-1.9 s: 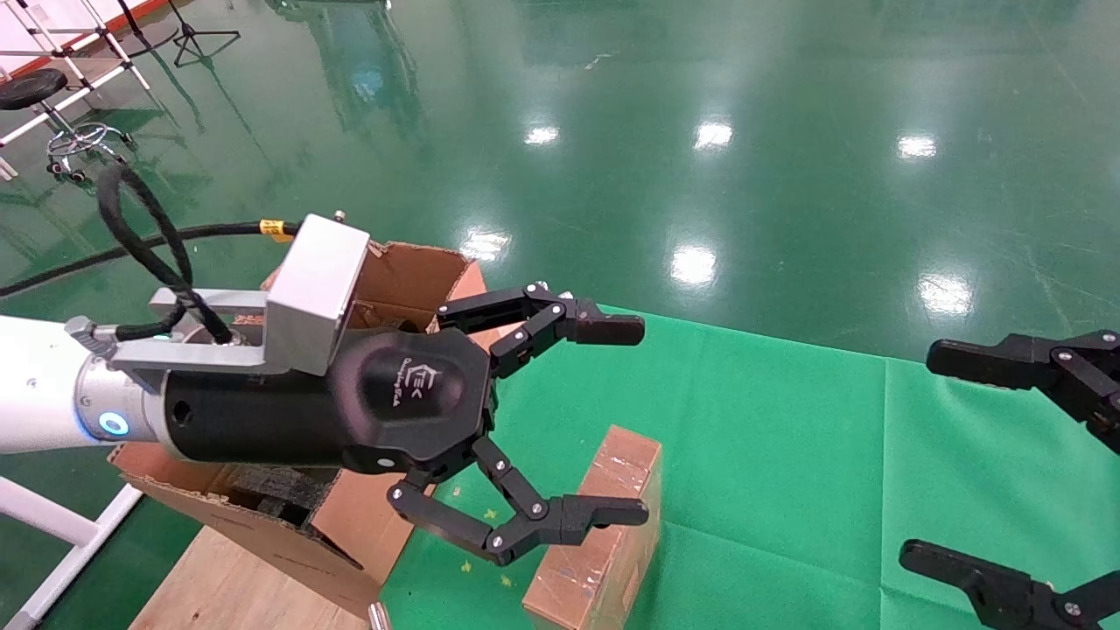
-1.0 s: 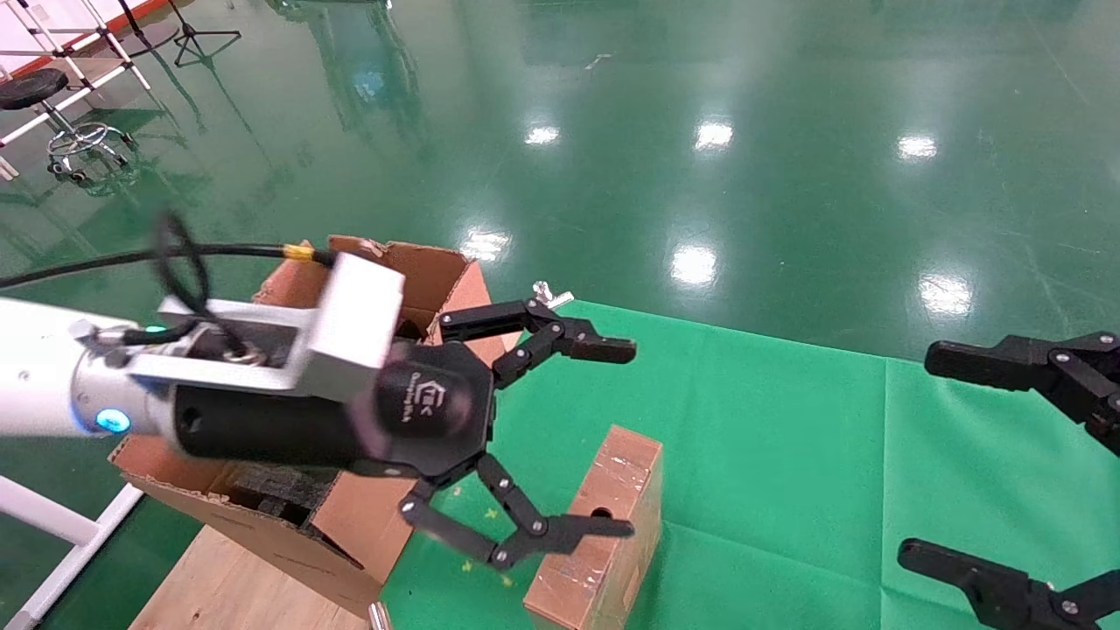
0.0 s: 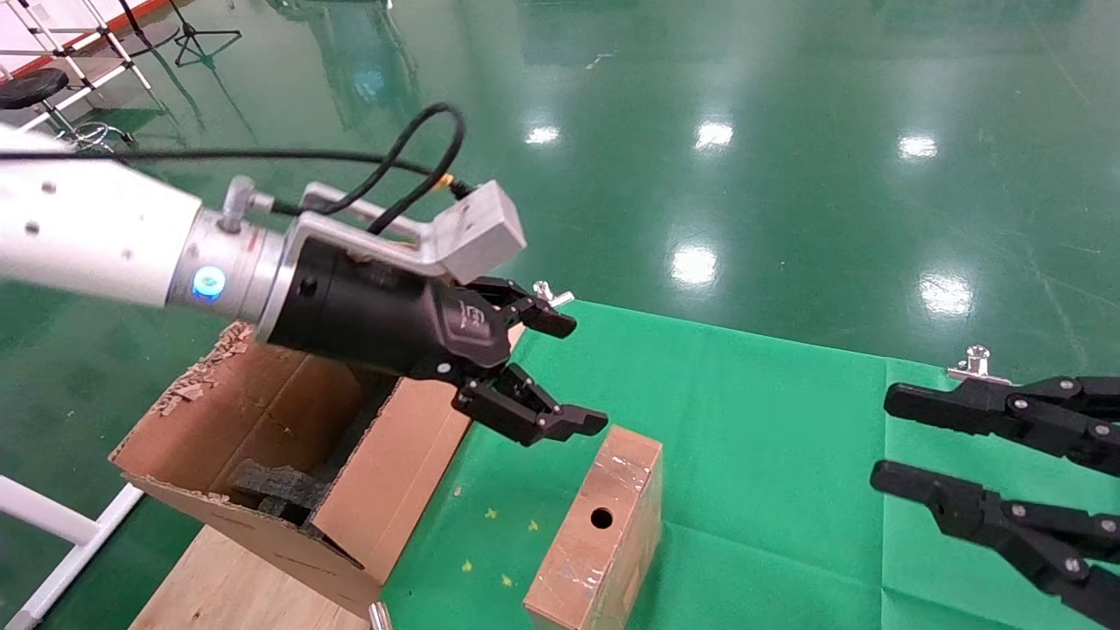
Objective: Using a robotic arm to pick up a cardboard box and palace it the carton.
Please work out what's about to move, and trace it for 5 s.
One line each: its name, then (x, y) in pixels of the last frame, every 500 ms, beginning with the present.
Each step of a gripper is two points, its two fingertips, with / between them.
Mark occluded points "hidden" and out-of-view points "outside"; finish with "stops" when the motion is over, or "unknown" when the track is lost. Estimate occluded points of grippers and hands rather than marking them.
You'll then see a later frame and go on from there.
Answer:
small taped cardboard box: (599, 539) (599, 539) (598, 539) (596, 540) (595, 541) (594, 542) (589, 541) (568, 513) (445, 325) (298, 275) (260, 353)
robot's left gripper: (585, 433)/(571, 348) (588, 483)/(568, 401) (607, 571)/(585, 480) (610, 578)/(589, 489) (617, 574)/(598, 487) (622, 568)/(603, 482) (623, 564)/(607, 490) (612, 518)/(603, 477) (470, 268)/(461, 248) (281, 240)/(268, 226) (278, 311)/(265, 300)
robot's right gripper: (1039, 552)/(1053, 457) (1033, 512)/(1037, 487) (1033, 504)/(1035, 494) (1033, 504)/(1035, 494) (1033, 504)/(1035, 494) (1033, 505)/(1035, 493) (1034, 527)/(1042, 474) (1050, 580)/(1069, 441) (1075, 621)/(1097, 424) outside/(1104, 421) outside/(1104, 421)

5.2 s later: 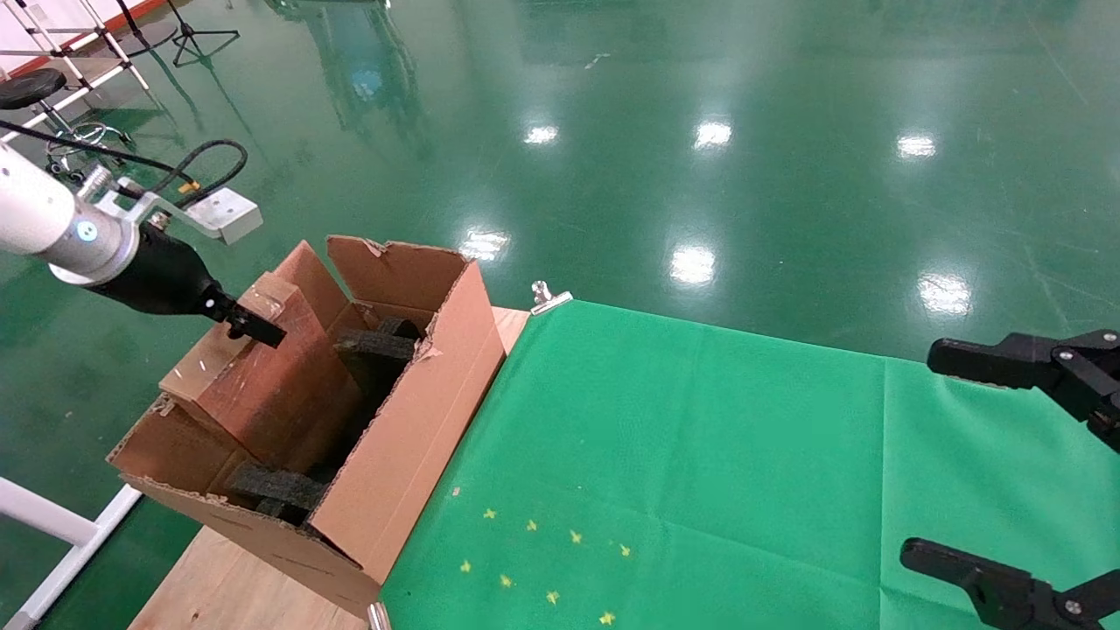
small taped cardboard box: (266, 376) (250, 362) (269, 394) (283, 419) (289, 419) (283, 404) (339, 439) stops
large open carton: (317, 420) (293, 416) (306, 419) (313, 424) stops
robot's left gripper: (274, 324)/(261, 313) (258, 321)/(244, 311) (271, 365)/(258, 356) (290, 407)/(279, 398) (301, 416)/(289, 407) (288, 367)/(267, 353) (326, 315)/(292, 287) (366, 322)/(331, 284) (451, 339)/(422, 294) (537, 366)/(516, 307) (596, 408)/(584, 322)

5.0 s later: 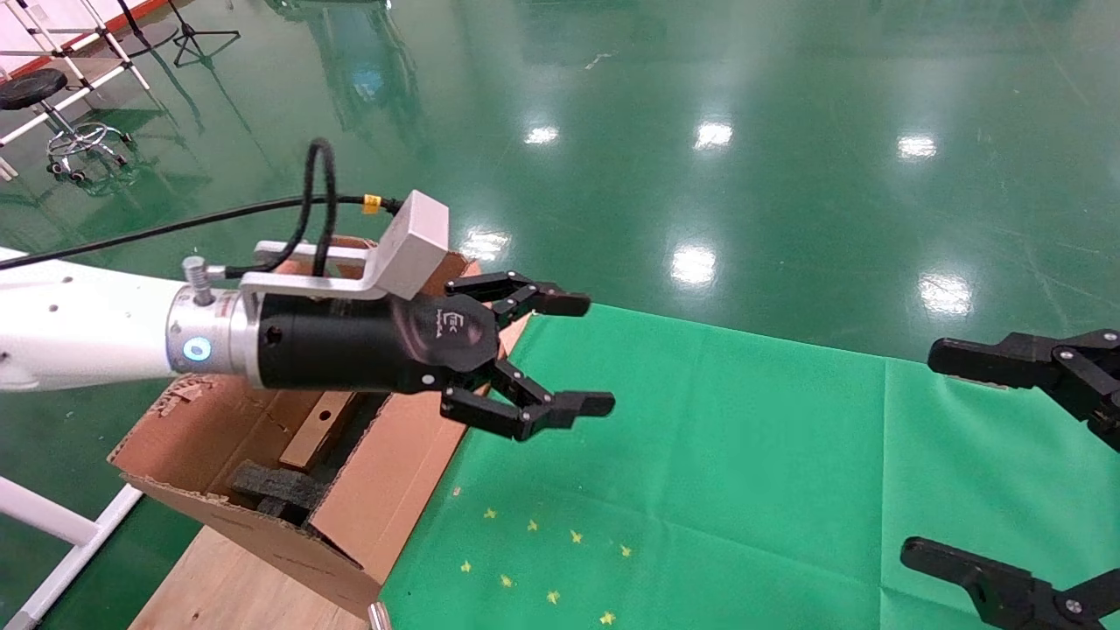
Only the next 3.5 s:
robot's left gripper: (596, 408)/(584, 322) (617, 496)/(620, 356) (612, 542)/(624, 375) (614, 530)/(623, 370) stops

